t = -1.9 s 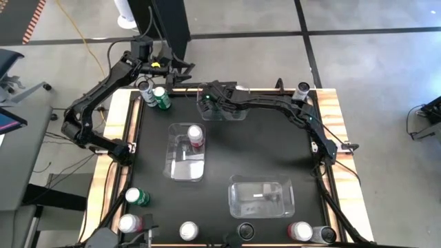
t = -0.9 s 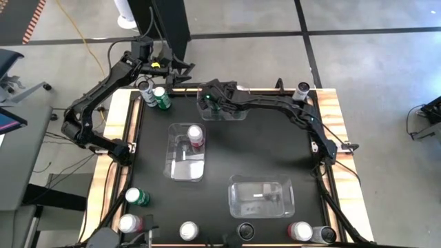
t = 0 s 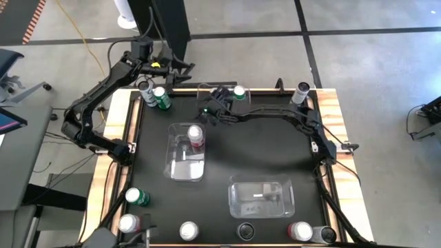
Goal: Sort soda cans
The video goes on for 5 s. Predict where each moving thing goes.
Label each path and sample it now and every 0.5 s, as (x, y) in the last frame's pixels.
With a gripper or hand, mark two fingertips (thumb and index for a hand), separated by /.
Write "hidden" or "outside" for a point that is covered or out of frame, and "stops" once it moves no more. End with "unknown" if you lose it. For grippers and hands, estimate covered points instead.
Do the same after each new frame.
left gripper: (192, 77)/(190, 65) (190, 78)/(186, 67) (184, 85)/(184, 70) (181, 91)/(184, 74) (183, 93)/(184, 75) (185, 93)/(187, 75) (185, 94)/(188, 74) stops
right gripper: (197, 118)/(214, 102) (211, 122)/(222, 104) (243, 128)/(248, 107) (267, 135)/(267, 111) (275, 125)/(272, 104) (283, 102)/(283, 88) (284, 94)/(302, 85) (284, 94)/(305, 87) stops

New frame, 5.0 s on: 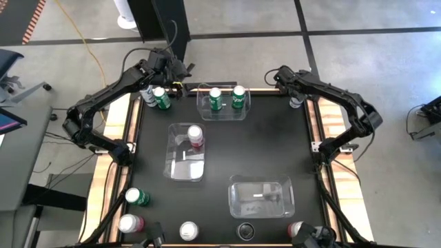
slim silver can with dark top: (300, 94) (300, 94) (300, 94) (300, 94) (300, 94) (299, 95) (299, 95) (297, 97) (292, 103) (282, 115) (275, 132)
right gripper: (286, 96)/(307, 90) (287, 97)/(307, 90) (287, 98)/(307, 91) (289, 99)/(307, 92) (291, 100)/(306, 94) (293, 102)/(304, 95) (293, 102)/(304, 96) (291, 103)/(303, 98) (285, 105)/(297, 105) (278, 118)/(286, 113) (275, 137)/(278, 124)

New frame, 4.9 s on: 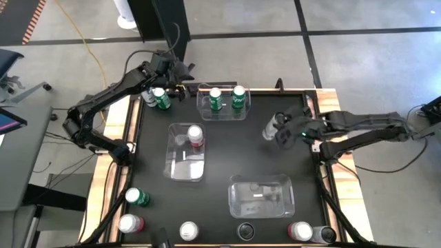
slim silver can with dark top: (274, 126) (280, 154) (283, 179) (274, 187) (272, 186) (276, 185) stops
left gripper: (184, 99)/(194, 79) (186, 100)/(196, 81) (189, 102)/(199, 84) (195, 104)/(202, 87) (203, 104)/(206, 89) (207, 104)/(208, 91) (207, 105)/(209, 92) (208, 106)/(209, 93) (210, 109)/(210, 95) (211, 111)/(211, 97) (214, 118)/(214, 104)
right gripper: (274, 131)/(277, 118) (279, 160)/(280, 147) (282, 184)/(280, 172) (273, 192)/(272, 180) (269, 191)/(272, 179) (272, 192)/(277, 177) (272, 196)/(279, 173) (268, 204)/(275, 179) (263, 214)/(268, 190) (258, 224)/(262, 202) (243, 241)/(244, 215)

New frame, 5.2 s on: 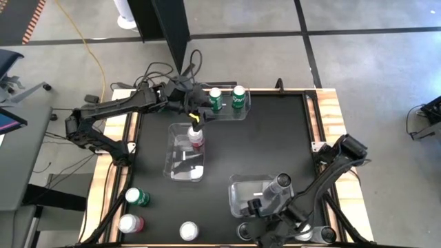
slim silver can with dark top: (245, 231) (245, 231) (244, 231) (242, 228) (246, 221) (251, 208) (253, 196) (246, 191) (245, 188) (250, 188) (253, 185)
left gripper: (215, 118)/(215, 105) (215, 118)/(215, 105) (216, 118)/(216, 105) (216, 118)/(216, 105) (216, 118)/(216, 105) (216, 119)/(216, 105) (216, 120)/(215, 106) (217, 121)/(215, 107) (217, 122)/(215, 107) (217, 122)/(215, 107) (223, 137)/(223, 122)
right gripper: (238, 242)/(240, 218) (240, 240)/(241, 221) (242, 239)/(242, 223) (241, 236)/(241, 220) (244, 229)/(245, 212) (249, 215)/(251, 200) (250, 203)/(252, 189) (243, 198)/(245, 183) (243, 195)/(245, 181) (247, 194)/(250, 180) (251, 192)/(252, 177)

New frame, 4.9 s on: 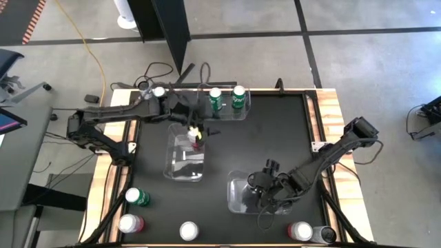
left gripper: (221, 132)/(220, 117) (232, 157)/(234, 143) (232, 161)/(234, 146) (232, 165)/(234, 150) (232, 169)/(235, 154) (233, 168)/(236, 153) (232, 163)/(234, 147) (234, 159)/(234, 143) (233, 152)/(232, 136) (221, 136)/(221, 120) (209, 120)/(210, 104)
right gripper: (251, 192)/(252, 178) (252, 190)/(252, 176) (252, 189)/(252, 176) (253, 190)/(254, 175) (253, 191)/(256, 174) (248, 196)/(259, 167) (257, 197)/(258, 166) (275, 194)/(275, 169) (289, 191)/(288, 171) (285, 184)/(287, 164) (281, 176)/(285, 157)
human hand: outside outside outside outside outside outside (392, 218)/(390, 226) (374, 153)/(374, 159) (359, 101)/(360, 105) outside outside

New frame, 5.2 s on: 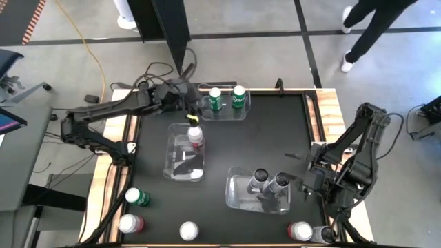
left gripper: (204, 114)/(205, 98) (197, 111)/(199, 93) (195, 111)/(198, 93) (201, 118)/(202, 101) (208, 128)/(207, 112) (215, 135)/(211, 120) (219, 143)/(215, 127) stops
right gripper: (280, 174)/(284, 154) (281, 172)/(286, 153) (282, 172)/(286, 152) (282, 179)/(285, 159) (287, 195)/(292, 172) (296, 211)/(306, 188) (301, 229)/(310, 208) (302, 234)/(310, 213) (303, 239)/(310, 218) (303, 243)/(309, 223) (302, 243)/(308, 224)

